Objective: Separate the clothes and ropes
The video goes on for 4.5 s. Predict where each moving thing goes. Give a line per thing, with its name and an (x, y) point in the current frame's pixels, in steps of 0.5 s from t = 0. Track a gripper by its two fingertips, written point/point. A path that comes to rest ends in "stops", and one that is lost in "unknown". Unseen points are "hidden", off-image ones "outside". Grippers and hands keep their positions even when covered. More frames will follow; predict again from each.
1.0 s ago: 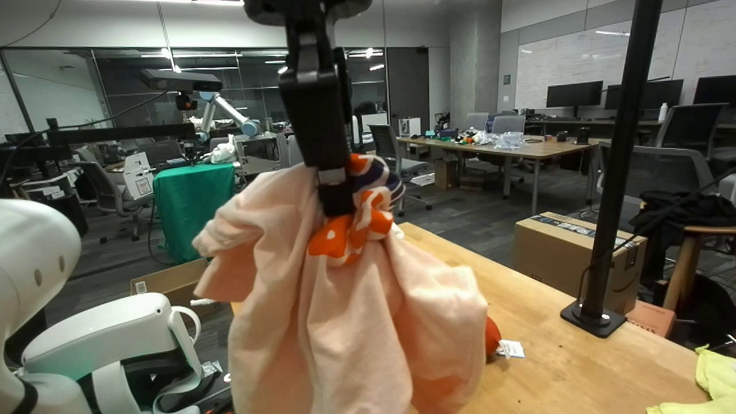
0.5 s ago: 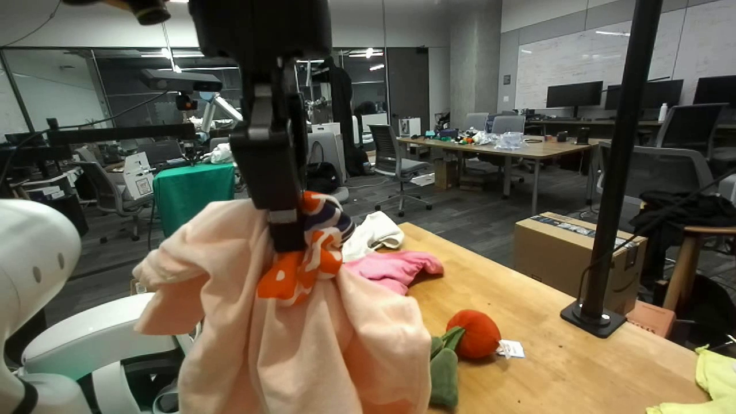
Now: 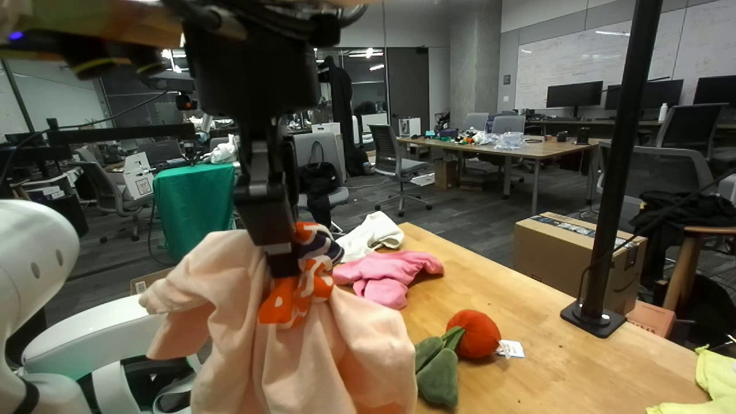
peach garment with orange and navy print: (289, 359) (321, 361) (364, 361) (383, 378) (369, 388) (356, 399) (347, 405) hidden hidden hidden
gripper: (288, 275)/(289, 267) (314, 277)/(314, 269) (356, 276)/(356, 268) (377, 308)/(377, 298) (375, 342)/(376, 333) (381, 374)/(382, 364) (382, 406)/(383, 395) outside/(396, 370) (410, 360)/(401, 305) (395, 239)/(372, 212)

